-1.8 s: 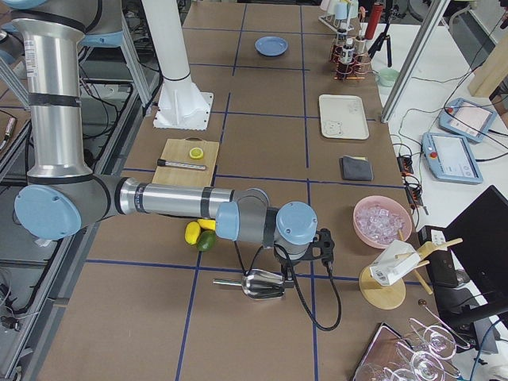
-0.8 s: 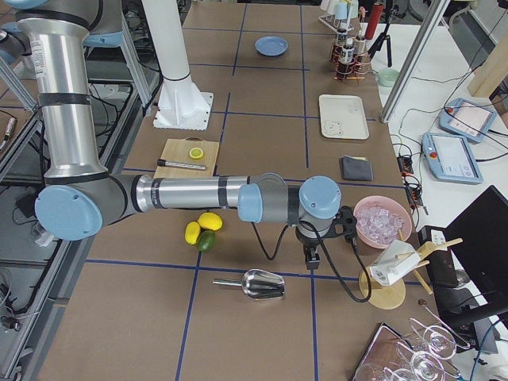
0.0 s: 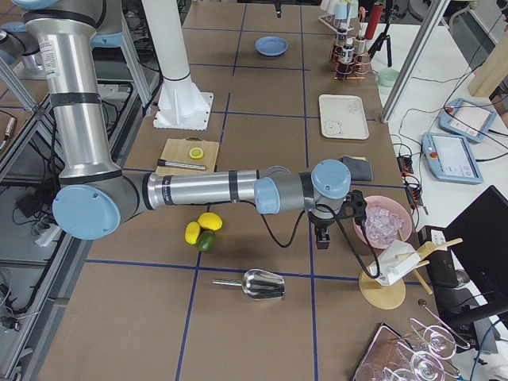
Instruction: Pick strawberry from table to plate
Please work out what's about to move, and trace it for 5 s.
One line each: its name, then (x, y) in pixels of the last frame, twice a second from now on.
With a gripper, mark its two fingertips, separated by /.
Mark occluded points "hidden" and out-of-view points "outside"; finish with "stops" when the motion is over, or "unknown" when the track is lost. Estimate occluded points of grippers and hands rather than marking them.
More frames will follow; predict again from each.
blue plate: (271, 46) (271, 46) (271, 46) (271, 46) (271, 45) (271, 44) (283, 38) (287, 49) (281, 74) (275, 98) (271, 106)
robot's left gripper: (278, 14)/(278, 19) (273, 26)/(274, 30) (271, 34)/(271, 38) (269, 37)/(269, 42) (269, 40)/(269, 41) (269, 39)/(269, 39) (278, 28)/(278, 28) (290, 39)/(290, 39) (281, 68)/(282, 68) (266, 90)/(266, 90) (261, 98)/(261, 98)
robot's right gripper: (316, 215)/(320, 242) (317, 211)/(319, 238) (317, 210)/(319, 237) (317, 209)/(319, 236) (318, 208)/(319, 235) (317, 207)/(319, 234) (317, 202)/(319, 228) (314, 186)/(314, 210) (309, 177)/(309, 199) (296, 182)/(296, 204) (292, 183)/(292, 205)

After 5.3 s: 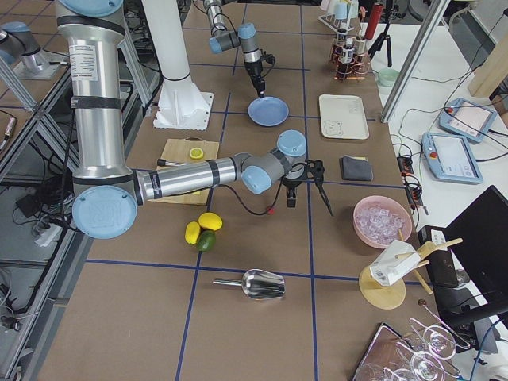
small red strawberry: (271, 210) (271, 210) (271, 210) (271, 210) (271, 210) (271, 210) (274, 203) (278, 164) (282, 126) (278, 112) (270, 111)
robot's left gripper: (259, 98)/(260, 98) (259, 86)/(264, 90) (264, 82)/(269, 86) (264, 81)/(269, 85) (265, 81)/(270, 85) (265, 81)/(270, 85) (266, 80)/(271, 84) (275, 73)/(278, 78) (287, 57)/(287, 64) (297, 34)/(294, 42) (300, 23)/(296, 32)
robot's right gripper: (291, 183)/(291, 204) (287, 186)/(288, 206) (276, 190)/(277, 210) (272, 197)/(273, 215) (271, 200)/(272, 216) (272, 204)/(272, 214) (276, 203)/(276, 210) (288, 167)/(288, 173) (289, 120)/(289, 126) (274, 107)/(274, 112) (270, 110)/(270, 115)

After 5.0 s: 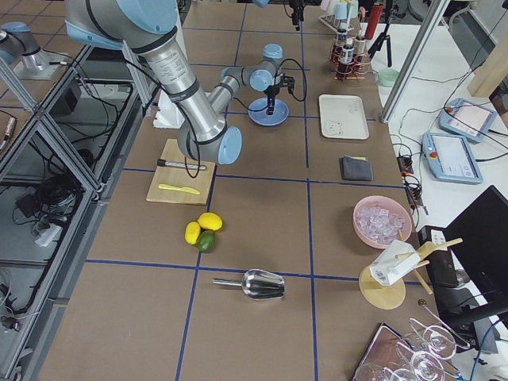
robot's left gripper: (300, 23)/(296, 32) (300, 23)/(296, 31) (300, 23)/(296, 32) (300, 23)/(296, 32) (300, 23)/(296, 32) (298, 21)/(294, 29) (298, 0)/(293, 9) outside outside stops
robot's right gripper: (270, 110)/(270, 114) (268, 110)/(268, 114) (268, 109)/(268, 113) (269, 108)/(269, 115) (272, 99)/(272, 111) (279, 100)/(280, 112) (290, 126)/(295, 142) (295, 172)/(304, 194) (294, 203)/(299, 230) (289, 231)/(293, 259) (289, 236)/(292, 264)

